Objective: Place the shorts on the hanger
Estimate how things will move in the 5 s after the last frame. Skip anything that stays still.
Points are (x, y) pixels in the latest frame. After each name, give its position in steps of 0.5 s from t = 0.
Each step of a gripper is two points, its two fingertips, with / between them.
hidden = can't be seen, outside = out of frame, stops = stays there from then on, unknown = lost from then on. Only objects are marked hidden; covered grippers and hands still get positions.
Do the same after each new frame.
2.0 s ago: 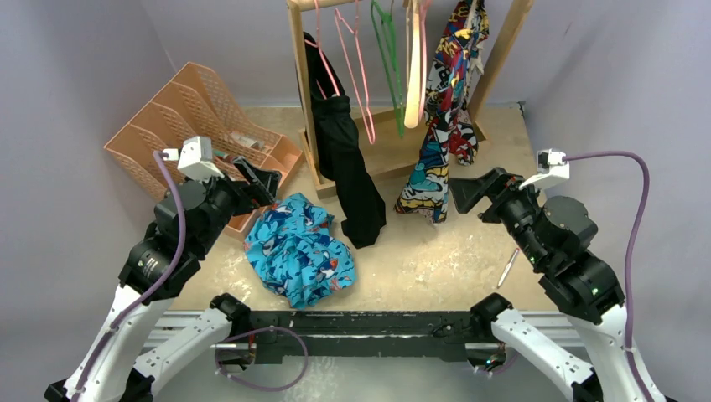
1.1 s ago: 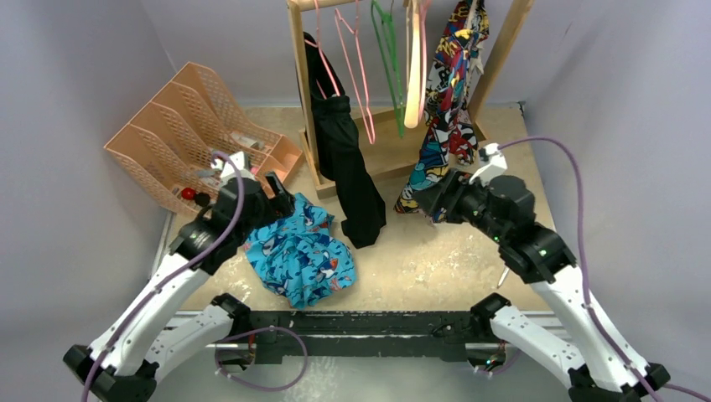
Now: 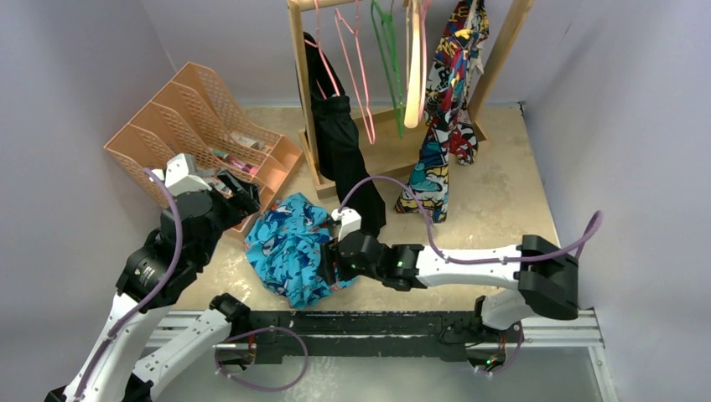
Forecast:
blue shark-print shorts: (298, 251) (309, 254) (329, 257) (334, 268) (330, 278) (332, 277) (332, 275) (333, 274) (332, 274) (330, 263) (329, 256)
robot's left gripper: (229, 198)/(256, 184) (238, 200)/(264, 189) (283, 200)/(307, 196) (310, 222)/(330, 219) (272, 217)/(298, 210) (284, 216)/(307, 210) (312, 238)/(332, 235) (328, 254)/(342, 251) (328, 242)/(328, 242) (290, 206)/(290, 206) (258, 213)/(273, 205)
robot's right gripper: (320, 271)/(338, 262) (334, 269)/(334, 269) (347, 246)/(347, 246) (340, 240)/(340, 240) (315, 245)/(322, 243) (334, 260)/(349, 258) (367, 279)/(382, 284) (365, 288)/(379, 295) (360, 283)/(368, 289) (383, 253)/(383, 253) (395, 248)/(395, 248)

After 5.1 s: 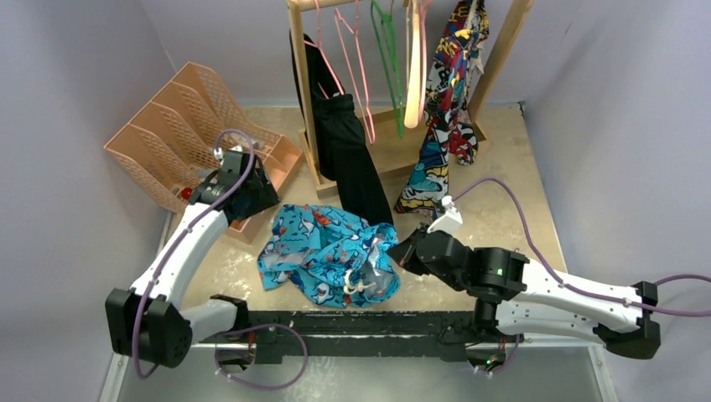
robot's left gripper: (256, 209)/(275, 200) (302, 196)/(318, 194) (342, 218)/(356, 224) (354, 224)/(367, 232) (355, 236)/(367, 246) (340, 219)/(340, 219) (298, 208)/(298, 208) (293, 208)/(293, 208) (295, 208)/(295, 208) (294, 206)/(294, 206) (284, 154)/(284, 154)
robot's right gripper: (391, 251)/(391, 251) (365, 255)/(365, 255) (368, 272)/(368, 272) (368, 273)/(368, 273) (368, 273)/(368, 273) (377, 268)/(377, 268) (378, 233)/(386, 233) (383, 248)/(396, 252) (374, 260)/(385, 261) (383, 252)/(383, 252) (426, 190)/(426, 190)

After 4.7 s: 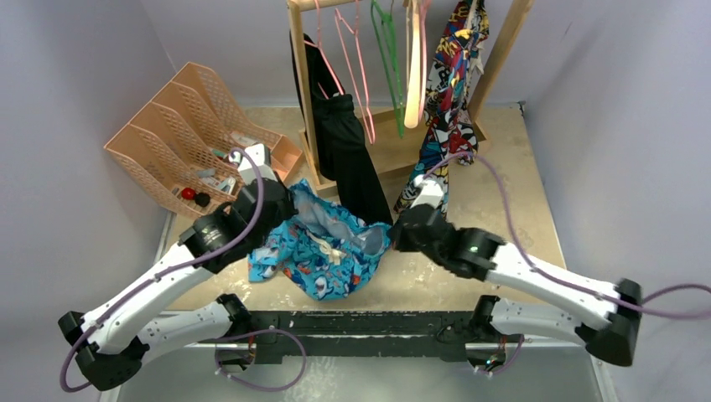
blue shark-print shorts: (320, 243) (331, 250) (342, 256) (352, 262) stops
robot's left gripper: (291, 191)/(291, 191) (291, 159)/(291, 159) (308, 215)/(308, 215) (310, 210)/(310, 210) (307, 222)/(307, 222) stops
robot's right gripper: (391, 231)/(391, 231) (423, 196)/(423, 196) (403, 237)/(406, 237) (394, 190)/(405, 190) (363, 112)/(376, 111) (373, 95)/(385, 94) (360, 102)/(371, 101) (357, 96)/(369, 95) (362, 94)/(362, 94) (370, 89)/(370, 89) (378, 96)/(378, 96)

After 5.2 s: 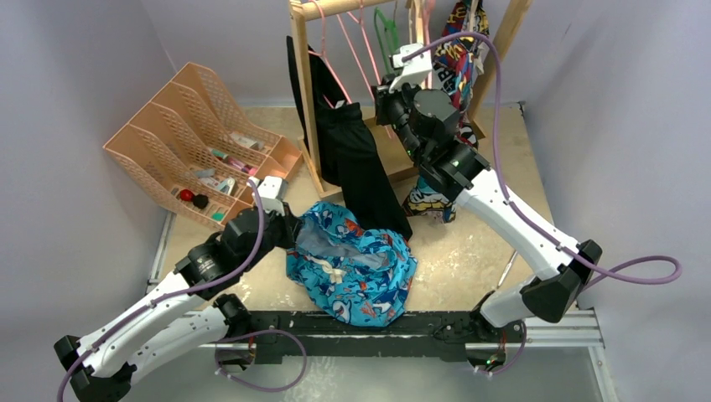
blue shark-print shorts: (353, 267) (353, 267) (352, 264) (349, 261) (347, 258) (346, 254) (345, 250) (344, 242) (339, 223) (338, 225) (326, 254)
pink hanger: (369, 60) (388, 63) (436, 110) (455, 150) (435, 196) (397, 222) (379, 215) (371, 209) (373, 198) (372, 207) (353, 229)
robot's left gripper: (302, 219)/(302, 219) (301, 218)/(301, 218) (301, 214)/(301, 214) (299, 202)/(299, 202) (302, 198)/(302, 198) (303, 190)/(303, 190) (316, 192)/(316, 192) (338, 188)/(338, 188) (346, 187)/(355, 193) (301, 174)/(313, 194) (318, 194)/(323, 223)
robot's right gripper: (374, 86)/(374, 86) (394, 90)/(394, 90) (453, 149)/(453, 149) (499, 192)/(499, 192) (463, 234)/(463, 234) (431, 250)/(431, 250) (410, 236)/(410, 236) (401, 233)/(401, 233) (405, 225)/(405, 225) (409, 236)/(409, 236) (391, 247)/(391, 247)

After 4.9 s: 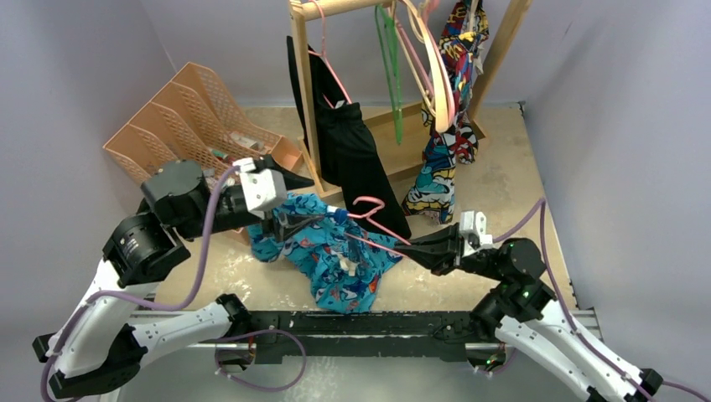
blue shark-print shorts: (327, 252) (321, 263) (312, 269) (304, 270) (303, 269) (302, 268) (304, 261) (305, 254) stops
pink hanger: (355, 228) (342, 232) (330, 241) (323, 243) (323, 232) (323, 221) (322, 202) (322, 188) (321, 186) (320, 185) (318, 190)
robot's left gripper: (316, 184)/(324, 212) (321, 219)/(322, 238) (323, 216)/(323, 246) (319, 224)/(319, 244) (323, 234)/(323, 235) (309, 222)/(310, 223) (307, 204)/(307, 205) (300, 195)/(300, 196) (300, 195)/(300, 196) (300, 193)/(300, 193) (294, 197)/(295, 198)
robot's right gripper: (394, 246)/(394, 246) (389, 249)/(389, 249) (382, 254)/(382, 254) (380, 255)/(380, 255) (378, 252)/(377, 242) (411, 220)/(418, 205) (397, 219)/(404, 215) (369, 241)/(375, 240) (361, 245)/(367, 244) (356, 246)/(363, 246) (364, 242)/(364, 242)

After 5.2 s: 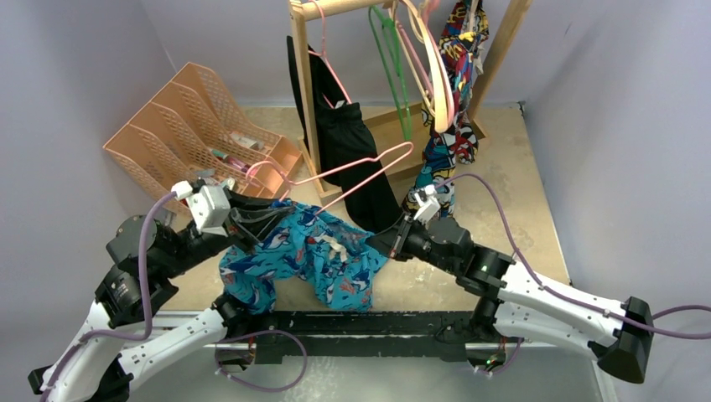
blue shark-print shorts: (302, 255) (317, 257) (325, 258) (324, 258) (326, 258) (332, 267) (337, 275) (342, 277) (356, 278) (385, 281) (402, 284)
pink hanger: (318, 193) (323, 223) (329, 232) (333, 233) (335, 236) (340, 243) (344, 249) (366, 252) (387, 254) (426, 252) (447, 253)
robot's left gripper: (294, 201)/(295, 201) (297, 229)/(297, 230) (309, 234)/(309, 234) (308, 229)/(309, 230) (322, 236)/(322, 237) (329, 247)/(329, 248) (330, 247)/(330, 248) (299, 235)/(300, 241) (302, 203)/(311, 228) (313, 172)/(333, 189) (342, 155)/(365, 168)
robot's right gripper: (369, 240)/(369, 240) (415, 204)/(415, 204) (434, 210)/(434, 210) (409, 222)/(409, 222) (391, 219)/(394, 217) (377, 244)/(384, 230) (358, 248)/(358, 246) (380, 251)/(380, 251) (401, 255)/(401, 255) (443, 247)/(443, 247) (460, 249)/(460, 249)

